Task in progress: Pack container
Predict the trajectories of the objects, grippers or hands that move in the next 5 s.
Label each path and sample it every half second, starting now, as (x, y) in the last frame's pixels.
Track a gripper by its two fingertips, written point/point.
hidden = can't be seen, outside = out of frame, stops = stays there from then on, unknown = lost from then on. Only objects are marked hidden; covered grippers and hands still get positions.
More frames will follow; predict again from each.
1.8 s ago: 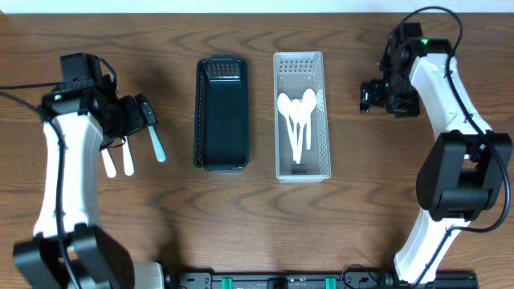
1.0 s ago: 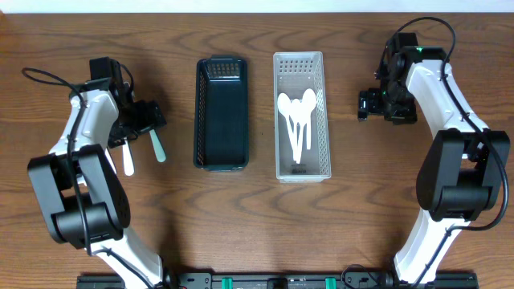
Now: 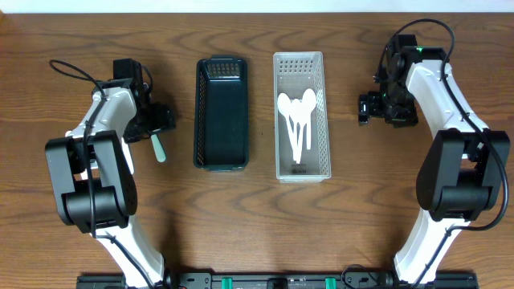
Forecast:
light teal plastic fork: (153, 133) (153, 133) (153, 133) (153, 133) (153, 133) (158, 125) (164, 117) (170, 108) (200, 119) (217, 125) (214, 125)
robot's left gripper: (143, 129)/(168, 121) (150, 126)/(161, 123) (151, 126)/(160, 123) (146, 128)/(156, 125) (151, 127)/(157, 125) (153, 126)/(153, 126) (151, 121)/(152, 121) (179, 91)/(180, 91) (218, 100)/(218, 100) (210, 110)/(227, 113) (121, 83)/(164, 81)

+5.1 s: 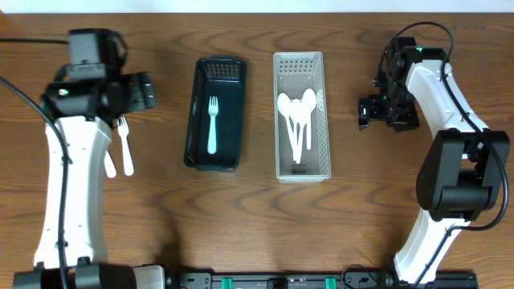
white plastic fork: (125, 146) (125, 146) (125, 146) (125, 146) (125, 146) (130, 146) (135, 146) (136, 146) (134, 115) (182, 98) (204, 114)
robot's left gripper: (96, 91)/(141, 84) (108, 132)/(144, 122) (122, 139)/(157, 132) (119, 136)/(153, 128) (122, 139)/(154, 131) (130, 137)/(146, 134) (135, 136)/(141, 135) (137, 136)/(138, 136) (130, 106)/(131, 106) (192, 76)/(192, 76) (211, 106)/(212, 107)

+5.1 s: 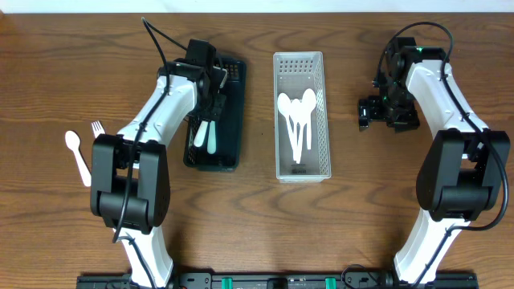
white plastic fork: (104, 149) (104, 149) (104, 149) (104, 149) (106, 149) (107, 149) (118, 129) (131, 104) (187, 94) (203, 110) (217, 124)
robot's left gripper: (211, 107)/(212, 108) (196, 99)/(218, 106) (76, 96)/(110, 91) (93, 133)/(120, 125) (101, 140)/(126, 131) (107, 139)/(118, 135) (111, 139)/(112, 138) (119, 103)/(120, 103) (205, 78)/(205, 79) (215, 109)/(216, 109) (193, 101)/(216, 111)

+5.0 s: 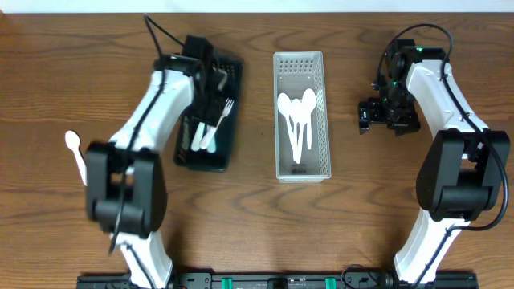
white plastic spoon: (79, 158) (79, 158) (79, 158) (79, 158) (79, 158) (80, 158) (88, 150) (142, 76) (185, 99) (210, 116) (208, 123)
robot's left gripper: (193, 101)/(216, 111) (59, 88)/(99, 82) (52, 155)/(85, 141) (65, 159)/(95, 147) (73, 159)/(96, 150) (82, 155)/(85, 154) (90, 143)/(91, 142) (147, 69)/(148, 69) (211, 90)/(211, 90) (214, 112)/(215, 112) (211, 114)/(218, 117)

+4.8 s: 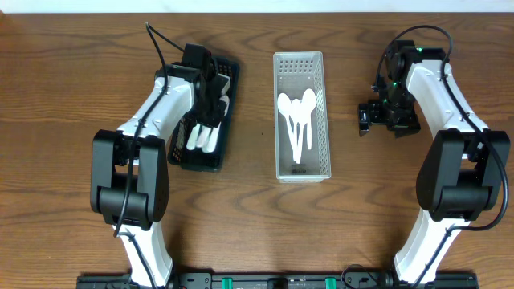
light teal plastic fork: (206, 124) (206, 124) (206, 124) (204, 123) (202, 122) (202, 122) (204, 123) (215, 127) (224, 130) stops
white plastic fork: (198, 121) (198, 121) (198, 121) (196, 121) (193, 120) (193, 120) (197, 122) (208, 126) (215, 129) stops
white plastic fork: (217, 124) (220, 126) (220, 126) (218, 125) (214, 124) (214, 124) (218, 126) (229, 128) (237, 129) (235, 129) (233, 129)
white plastic spoon: (209, 121) (207, 126) (207, 126) (204, 125) (199, 124) (199, 124) (203, 126) (214, 130) (223, 132) stops
dark green plastic basket: (204, 113) (204, 113) (204, 113) (202, 113) (199, 112) (199, 112) (204, 114) (216, 117) (224, 119) stops
robot's left gripper: (211, 113)/(218, 116) (211, 115)/(218, 117) (232, 117)/(239, 120) (226, 111)/(231, 113) (223, 105)/(226, 105) (214, 99)/(215, 99) (220, 113)/(221, 113) (247, 122)/(248, 122) (212, 106)/(214, 107) (122, 72)/(164, 68) (88, 79)/(131, 71)
robot's right gripper: (362, 134)/(395, 136) (362, 134)/(395, 136) (362, 134)/(395, 136) (362, 134)/(396, 136) (362, 134)/(396, 136) (362, 134)/(396, 136) (362, 134)/(396, 136) (361, 134)/(396, 136) (358, 123)/(390, 124) (357, 65)/(394, 60) (389, 53)/(432, 52)

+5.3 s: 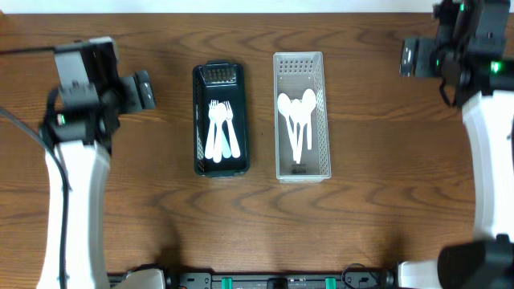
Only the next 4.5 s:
robot's left gripper: (98, 82)/(144, 77) (104, 120)/(152, 119) (103, 135)/(149, 132) (103, 135)/(149, 132) (103, 135)/(149, 132) (103, 135)/(149, 132) (103, 135)/(149, 132) (103, 135)/(149, 132) (103, 135)/(149, 132) (106, 158)/(156, 156)
robot's right gripper: (405, 54)/(454, 54) (396, 121)/(442, 125) (390, 139)/(433, 143) (390, 139)/(433, 143) (393, 155)/(441, 158) (397, 141)/(447, 144) (390, 155)/(436, 160) (388, 157)/(432, 162) stops

